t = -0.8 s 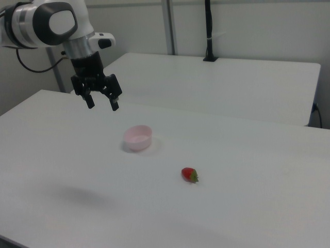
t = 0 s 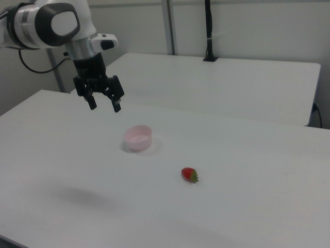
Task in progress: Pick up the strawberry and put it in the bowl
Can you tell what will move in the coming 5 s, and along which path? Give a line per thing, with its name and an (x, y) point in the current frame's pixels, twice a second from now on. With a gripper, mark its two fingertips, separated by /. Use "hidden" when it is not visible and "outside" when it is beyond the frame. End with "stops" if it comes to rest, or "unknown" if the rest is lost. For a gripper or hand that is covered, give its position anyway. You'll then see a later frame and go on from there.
red strawberry: (190, 175) (190, 175) (190, 175) (190, 175) (190, 175) (190, 175) (178, 164) (162, 149) (147, 135) (142, 136) (137, 137)
gripper: (118, 111)/(96, 108) (126, 114)/(105, 112) (152, 123)/(129, 120) (182, 147)/(155, 148) (193, 160)/(170, 166) (198, 171)/(179, 176) (195, 174)/(183, 177) (175, 149)/(163, 149) (154, 137)/(144, 135) (146, 129)/(138, 125) (146, 131)/(130, 124)

